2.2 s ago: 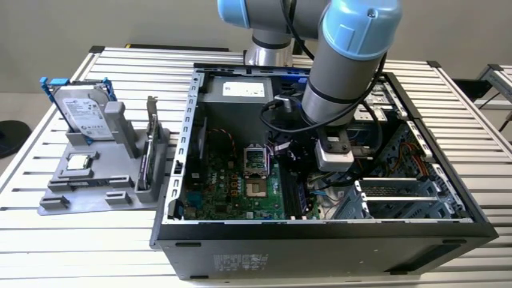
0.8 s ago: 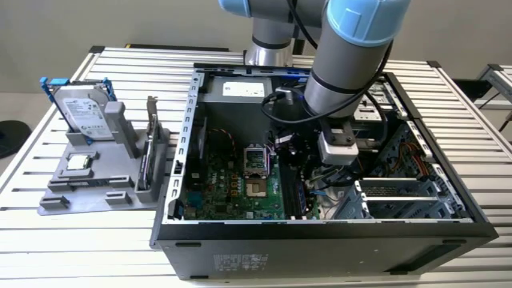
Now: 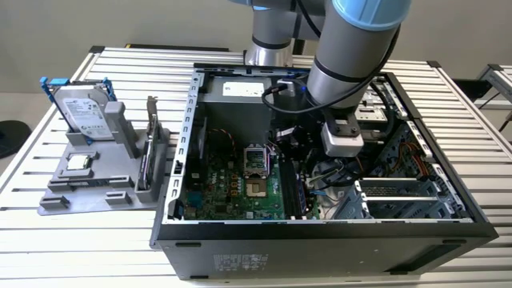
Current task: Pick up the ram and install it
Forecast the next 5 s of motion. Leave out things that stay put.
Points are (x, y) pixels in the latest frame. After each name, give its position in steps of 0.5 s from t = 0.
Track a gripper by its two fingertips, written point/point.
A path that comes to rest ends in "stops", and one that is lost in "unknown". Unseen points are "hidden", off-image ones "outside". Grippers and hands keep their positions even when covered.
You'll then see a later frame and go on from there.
gripper: (281, 165)/(326, 167) (282, 164)/(327, 166) (303, 169)/(303, 169) stops

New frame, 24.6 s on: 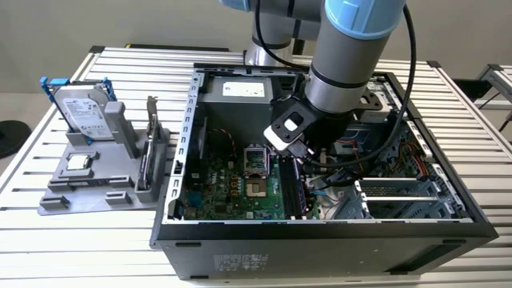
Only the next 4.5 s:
gripper: (304, 172)/(304, 172) (303, 171)/(303, 171) (302, 171)/(302, 171) (301, 172)/(301, 172) (301, 173)/(301, 173) (300, 175)/(300, 175) (300, 175)/(300, 175) (302, 170)/(302, 170) (304, 163)/(304, 163) (306, 159)/(306, 159)

